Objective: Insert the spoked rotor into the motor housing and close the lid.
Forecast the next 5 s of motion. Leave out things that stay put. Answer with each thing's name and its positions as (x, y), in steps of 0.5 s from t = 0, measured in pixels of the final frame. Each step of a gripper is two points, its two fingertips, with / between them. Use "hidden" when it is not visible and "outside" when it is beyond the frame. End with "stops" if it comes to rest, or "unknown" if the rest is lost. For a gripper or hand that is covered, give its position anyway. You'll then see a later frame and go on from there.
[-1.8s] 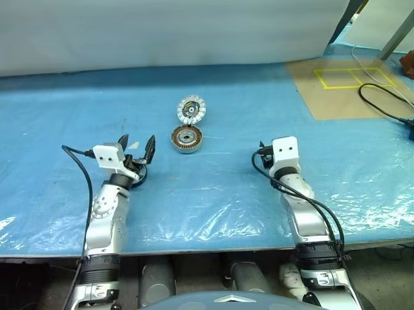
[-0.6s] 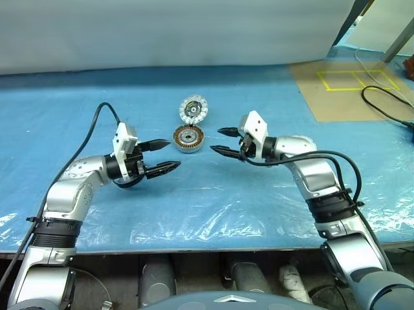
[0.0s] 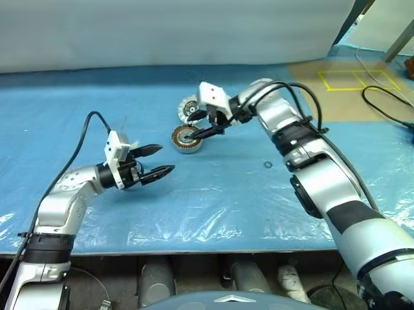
motor housing with copper coils: (188, 138) (188, 138) (188, 138) (188, 138) (189, 141) (189, 146) (190, 154) (191, 160) (203, 164) (210, 172) (205, 176)
round white motor lid: (193, 109) (193, 109) (193, 109) (193, 109) (192, 110) (184, 115) (172, 128) (161, 143) (175, 143) (183, 149) (181, 149)
left gripper: (162, 147)/(175, 167) (159, 157)/(173, 176) (159, 161)/(174, 180) (162, 163)/(177, 182) (165, 165)/(181, 183) (168, 161)/(184, 179) (170, 157)/(186, 175) (170, 157)/(185, 176) (172, 161)/(186, 180) (175, 167)/(189, 185) (173, 165)/(186, 184)
right gripper: (188, 137)/(187, 120) (191, 150)/(186, 130) (191, 155)/(185, 136) (191, 158)/(185, 140) (193, 160)/(187, 144) (194, 163)/(189, 149) (196, 168)/(192, 155) (198, 173)/(193, 161) (207, 178)/(202, 165) (212, 187)/(208, 172) (204, 189)/(200, 176)

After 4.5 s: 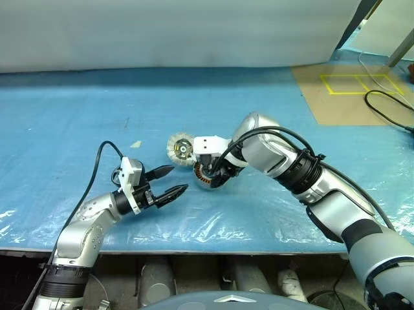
motor housing with copper coils: (210, 172) (205, 176) (200, 180) (197, 183) (196, 182) (195, 182) (195, 182) (195, 182) (197, 181) (199, 179) (200, 178)
round white motor lid: (183, 149) (181, 149) (179, 149) (177, 150) (177, 150) (177, 150) (177, 150) (177, 150) (185, 148) (192, 147) (197, 145)
left gripper: (175, 167)/(189, 185) (173, 165)/(186, 184) (170, 164)/(184, 183) (169, 162)/(182, 181) (169, 174)/(181, 196) (168, 181)/(179, 205) (167, 183)/(179, 208) (168, 183)/(179, 208) (169, 183)/(181, 208) stops
right gripper: (212, 187)/(208, 172) (204, 189)/(200, 176) (196, 192)/(192, 179) (186, 189)/(181, 172) (207, 191)/(198, 174) (215, 192)/(201, 177) (211, 196)/(197, 181) (210, 196)/(197, 181) (208, 195)/(198, 181) stops

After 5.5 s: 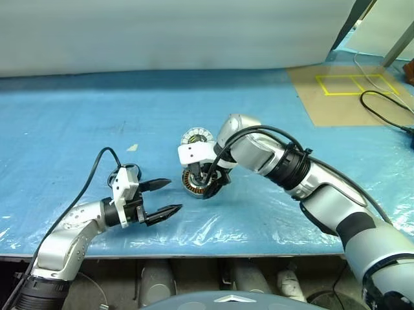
right gripper: (203, 198)/(196, 178) (222, 180)/(216, 155) (237, 176)/(241, 158) (252, 173)/(266, 161) (259, 173)/(278, 165) (256, 175)/(274, 166) (258, 175)/(274, 167) (267, 172)/(272, 169) (263, 172)/(267, 169) (240, 175)/(242, 172) (216, 178)/(218, 175)

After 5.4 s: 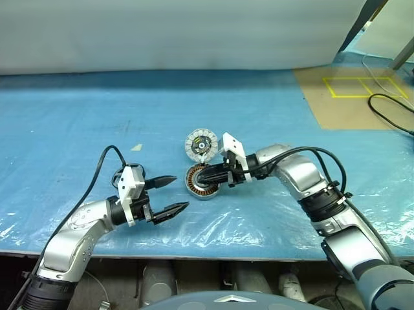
right gripper: (197, 181)/(198, 177) (198, 181)/(198, 177) (199, 180)/(200, 176) (200, 180)/(201, 176) (200, 179)/(201, 175) (199, 179)/(201, 175) (199, 179)/(201, 175) (199, 179)/(201, 175) (200, 180)/(201, 175) (200, 181)/(201, 174) (199, 174)/(200, 167)

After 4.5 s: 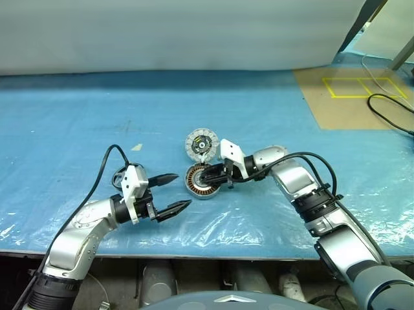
left gripper: (179, 175)/(192, 201) (179, 175)/(192, 200) (179, 176)/(192, 201) (181, 176)/(193, 201) (182, 177)/(195, 202) (182, 177)/(195, 203) (182, 177)/(195, 203) (183, 176)/(195, 202) (164, 171)/(179, 194) (121, 152)/(137, 174) (116, 144)/(125, 170)
right gripper: (200, 181)/(201, 174) (199, 174)/(200, 167) (199, 172)/(199, 165) (199, 175)/(199, 171) (199, 179)/(199, 176) (195, 179)/(196, 176) (195, 175)/(195, 172) (196, 175)/(197, 172) (201, 172)/(201, 169) (201, 166)/(202, 164) (211, 175)/(212, 172)

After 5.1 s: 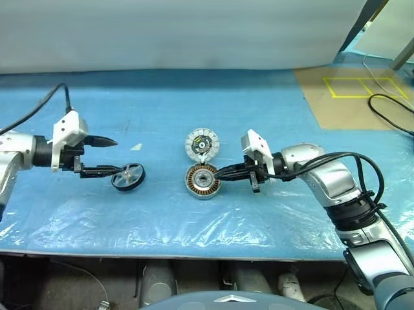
spoked rotor: (128, 177) (129, 176) (130, 176) (130, 176) (131, 175) (134, 174) (132, 176) (131, 176) (132, 175) (137, 176) (146, 176)
left gripper: (118, 143)/(125, 170) (126, 152)/(127, 178) (128, 157)/(127, 181) (130, 158)/(128, 182) (134, 159)/(129, 184) (138, 158)/(132, 180) (136, 161)/(131, 182) (136, 163)/(130, 185) (136, 165)/(130, 185) (139, 166)/(134, 181) (152, 153)/(149, 170)
right gripper: (213, 177)/(214, 174) (207, 172)/(207, 170) (204, 171)/(205, 168) (206, 172)/(207, 169) (208, 172)/(209, 170) (208, 174)/(209, 171) (208, 175)/(209, 172) (209, 175)/(209, 173) (209, 176)/(210, 173) (210, 176)/(211, 174) (218, 172)/(219, 170)

